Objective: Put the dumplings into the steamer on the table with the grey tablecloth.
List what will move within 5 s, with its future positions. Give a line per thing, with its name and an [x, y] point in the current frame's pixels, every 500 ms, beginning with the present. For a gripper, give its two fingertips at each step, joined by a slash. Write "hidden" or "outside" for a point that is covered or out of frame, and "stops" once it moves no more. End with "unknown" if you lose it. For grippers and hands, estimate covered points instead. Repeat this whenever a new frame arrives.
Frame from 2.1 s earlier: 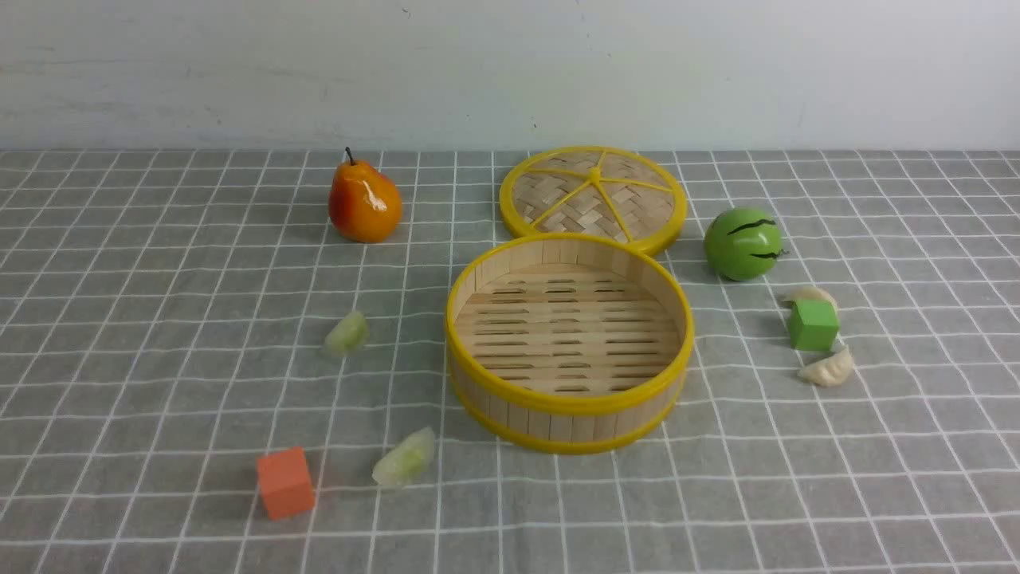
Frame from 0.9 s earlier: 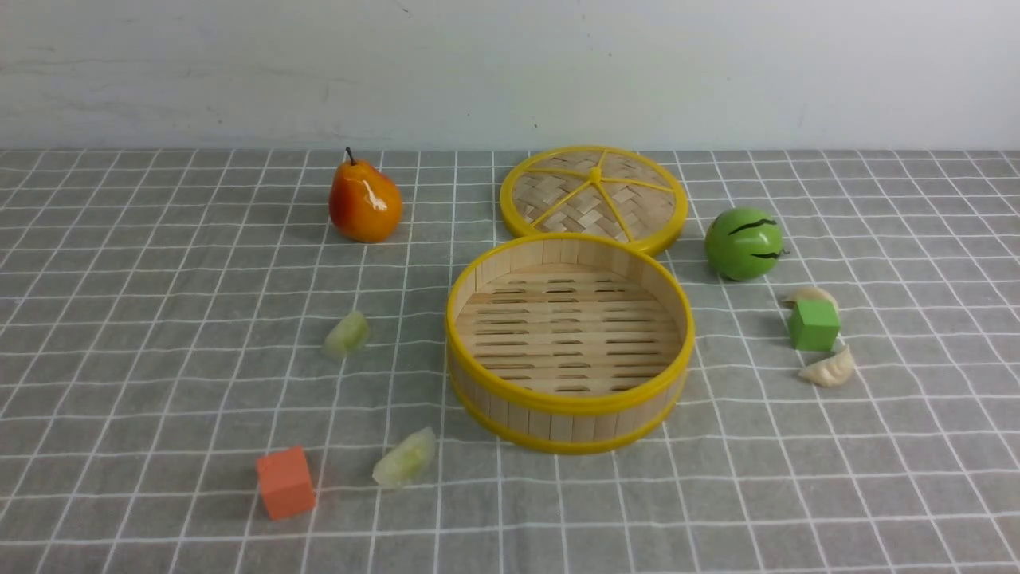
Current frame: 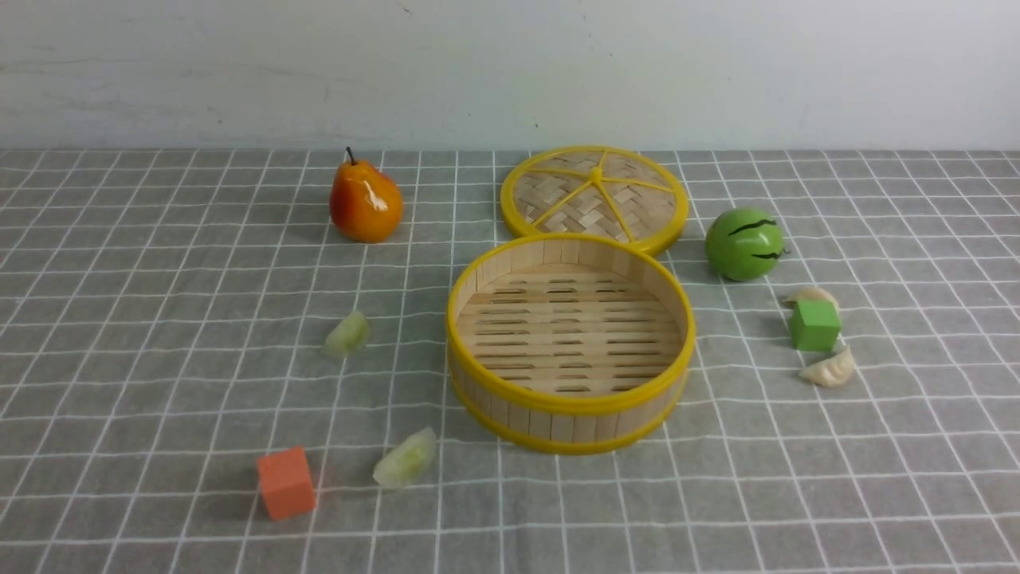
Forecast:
pale green dumpling: [346, 333] [346, 333] [347, 332] [349, 332] [378, 282] [531, 305] [523, 314] [523, 314] [523, 314] [523, 314] hidden
pale green dumpling: [405, 459] [405, 459] [405, 459] [405, 459] [405, 459] [405, 459] [405, 459] [405, 459] [400, 462] [488, 355] [539, 328]
robot's left gripper: outside [80, 153]/[80, 153] [287, 260]/[290, 260] [331, 324]/[378, 332] [372, 271]/[400, 273] [529, 286]/[557, 285] [477, 254]/[529, 253] [367, 369]/[407, 380] [380, 471]/[416, 486] [417, 398]/[447, 407] [551, 338]/[579, 338]
robot's right gripper: outside outside [943, 452]/[946, 452] [931, 454]/[935, 454] [921, 445]/[927, 445] [914, 444]/[923, 444] [901, 457]/[911, 457] [892, 462]/[903, 462] [887, 461]/[900, 462] [884, 461]/[898, 461] [877, 458]/[893, 458]

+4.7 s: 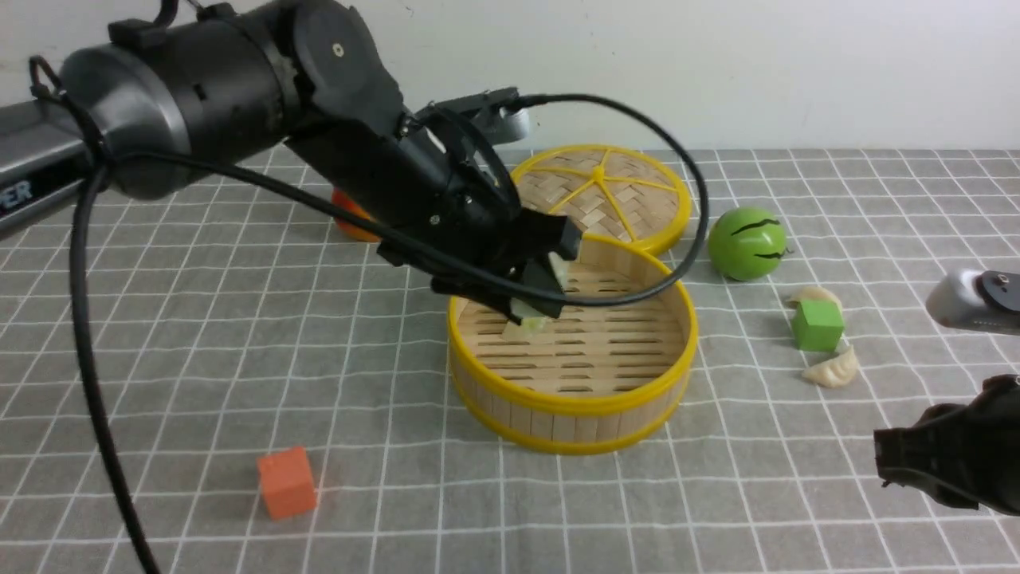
pale green dumpling: [547, 284] [533, 357] [518, 363] stops
white dumpling: [811, 300] [811, 300] [811, 300] [811, 300] [811, 300] [838, 319] [852, 333] [858, 341] [863, 340] [742, 287] [623, 297]
robot's left gripper: [520, 312]/[552, 313] [525, 371]/[560, 375] [485, 322]/[545, 332] [341, 96]/[350, 97] [105, 415]/[108, 417] outside outside outside outside/[9, 535] [31, 498]/[41, 499] [46, 501]/[56, 501]
robot's right gripper: [880, 459]/[895, 460] [877, 457]/[894, 458] [873, 396]/[894, 396] [788, 263]/[840, 257] [805, 273]/[851, 276] [809, 288]/[844, 289] [814, 311]/[848, 311] [843, 283]/[845, 283] [840, 335]/[881, 335] [793, 234]/[820, 235] [578, 336]/[601, 331]

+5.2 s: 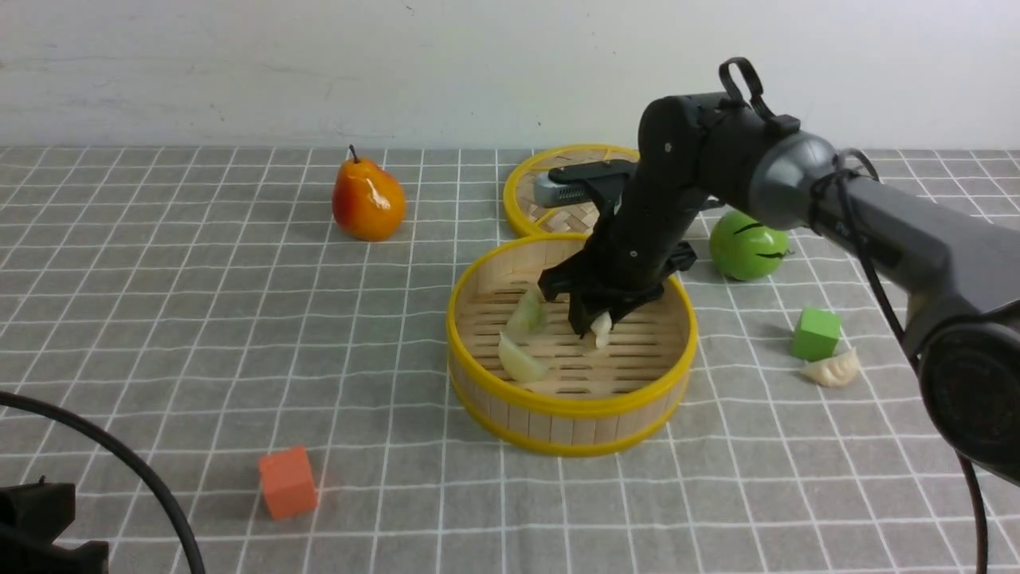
white dumpling: [830, 370] [830, 370] [830, 370] [830, 370] [829, 353] [826, 334] [835, 335] [843, 340] [854, 276] [652, 297] hidden
green cube: [816, 335] [816, 335] [816, 335] [816, 335] [783, 324] [754, 314] stops
robot's left gripper: [48, 500]/[60, 501] [49, 509]/[65, 509] [50, 508]/[67, 508] [53, 503]/[72, 504] [51, 504]/[73, 504] [55, 499]/[78, 499] [55, 498]/[79, 499] [54, 498]/[80, 499] [54, 498]/[80, 499] [54, 496]/[82, 497] [59, 501]/[88, 502]
robot's right gripper: [575, 324]/[604, 318] [659, 227]/[707, 210] [841, 370]/[898, 368] [808, 349]/[862, 356] [825, 379]/[836, 379] [823, 324]/[832, 324] [793, 328]/[853, 321] [806, 341]/[851, 331] [810, 273]/[859, 266] [585, 328]/[624, 313] [577, 354]/[615, 335]

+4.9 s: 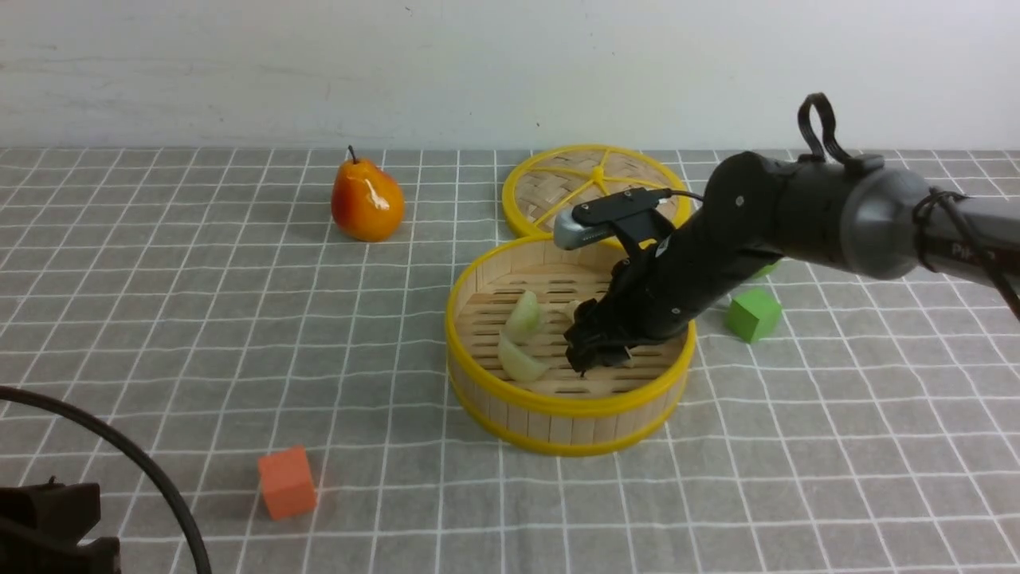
white dumpling: hidden hidden [639, 332] [620, 348] [614, 355] stops
robot's left gripper: [59, 501]/[88, 502] [59, 502]/[90, 502] [68, 497]/[100, 497] [76, 491]/[110, 491] [76, 491]/[111, 491] [74, 491]/[113, 491] [73, 491]/[113, 491] [71, 493]/[113, 493] [67, 496]/[112, 496] [67, 497]/[112, 497] [47, 538]/[91, 539]
robot's right gripper: [574, 360]/[611, 343] [650, 141]/[696, 114] [604, 305]/[647, 289] [581, 361]/[628, 346] [619, 246]/[670, 224] outside [1011, 462]/[1012, 462] outside outside stops

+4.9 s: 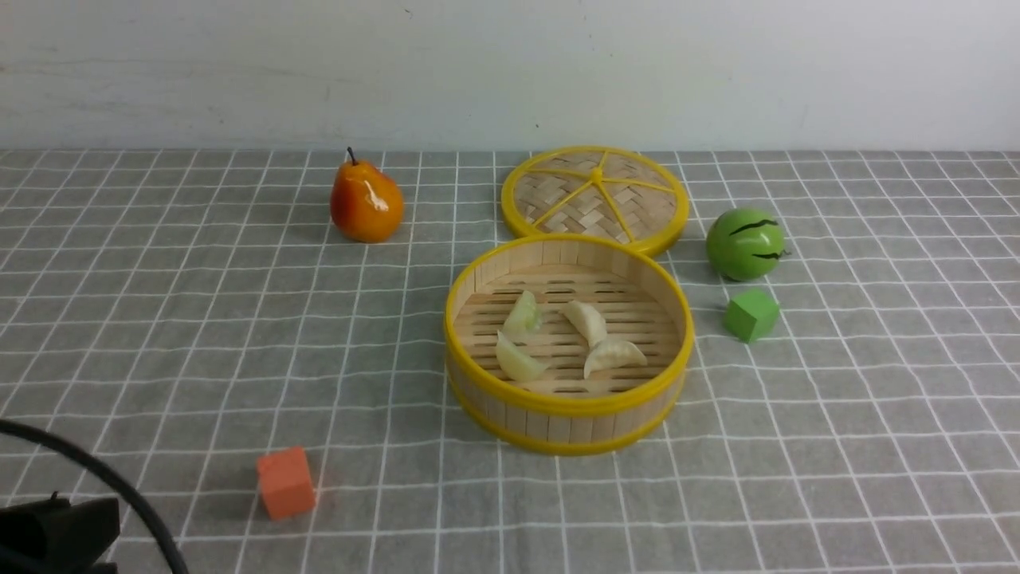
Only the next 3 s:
robot's left gripper: [63, 514]/[108, 514] outside outside outside outside outside outside

